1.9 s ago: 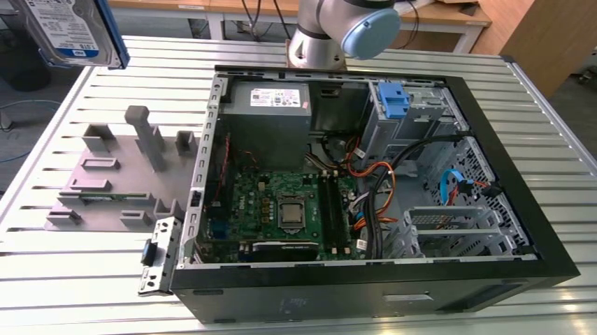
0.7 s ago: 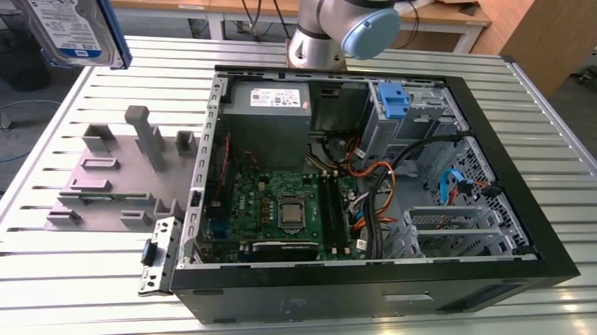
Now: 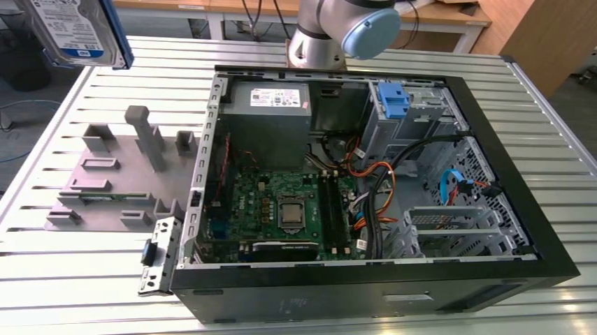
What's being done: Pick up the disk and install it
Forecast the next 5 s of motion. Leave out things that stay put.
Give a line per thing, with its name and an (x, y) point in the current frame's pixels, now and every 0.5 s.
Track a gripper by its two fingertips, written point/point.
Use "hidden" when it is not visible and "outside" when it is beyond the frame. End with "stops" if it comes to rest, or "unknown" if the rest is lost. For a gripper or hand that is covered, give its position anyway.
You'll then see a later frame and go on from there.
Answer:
hard disk in blue caddy: (70, 24) (71, 24) (73, 24) (75, 24) (76, 24) (79, 24) (83, 25) (87, 25) (90, 25) stops
gripper: outside/(29, 7) outside/(31, 7) outside/(32, 7) outside/(34, 7) outside/(36, 6) outside/(39, 6) outside/(43, 6) outside/(48, 6) outside/(51, 6) outside/(54, 6) outside/(56, 6)

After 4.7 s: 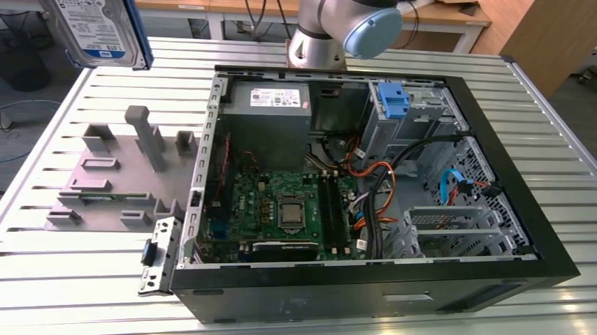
hard disk in blue caddy: (93, 25) (95, 25) (97, 25) (98, 25) (99, 25) (100, 25) (101, 25) stops
gripper: outside/(55, 6) outside/(57, 6) outside/(59, 6) outside/(61, 6) outside/(62, 6) outside/(63, 6) outside/(64, 6) outside/(66, 6) stops

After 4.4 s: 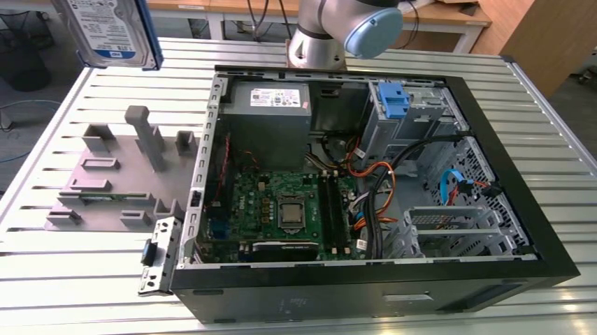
hard disk in blue caddy: (104, 25) (106, 25) (107, 25) (108, 25) (109, 25) (110, 25) (111, 25) (113, 25) (115, 26) (118, 26) (122, 26)
gripper: outside/(68, 6) outside/(69, 5) outside/(71, 5) outside/(72, 5) outside/(73, 5) outside/(74, 5) outside/(75, 5) outside/(75, 5) outside/(76, 5) outside/(81, 5) outside/(86, 5)

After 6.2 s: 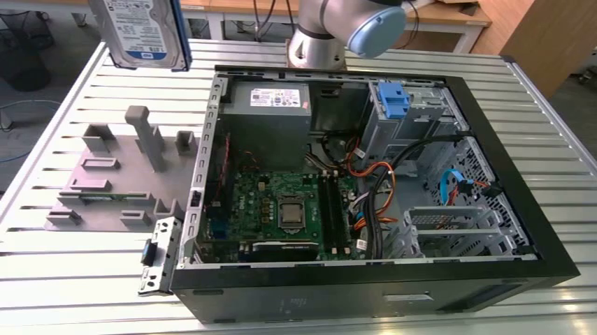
hard disk in blue caddy: (138, 26) (147, 26) (153, 26) (155, 27) (154, 28) (154, 29) (156, 29) (158, 29) (162, 29) (165, 29) (168, 29)
gripper: outside/(105, 4) outside/(115, 4) outside/(125, 4) outside/(126, 4) outside/(125, 6) outside/(125, 7) outside/(125, 7) outside/(128, 7) outside/(133, 7) outside/(138, 7) outside/(142, 6)

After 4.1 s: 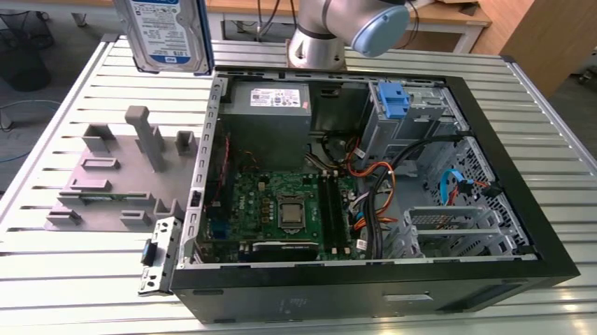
hard disk in blue caddy: (163, 29) (166, 29) (169, 29) (171, 29) (173, 29) (174, 29) stops
gripper: outside/(134, 7) outside/(139, 7) outside/(142, 6) outside/(144, 6) outside/(146, 6) outside/(147, 6) outside/(149, 6) stops

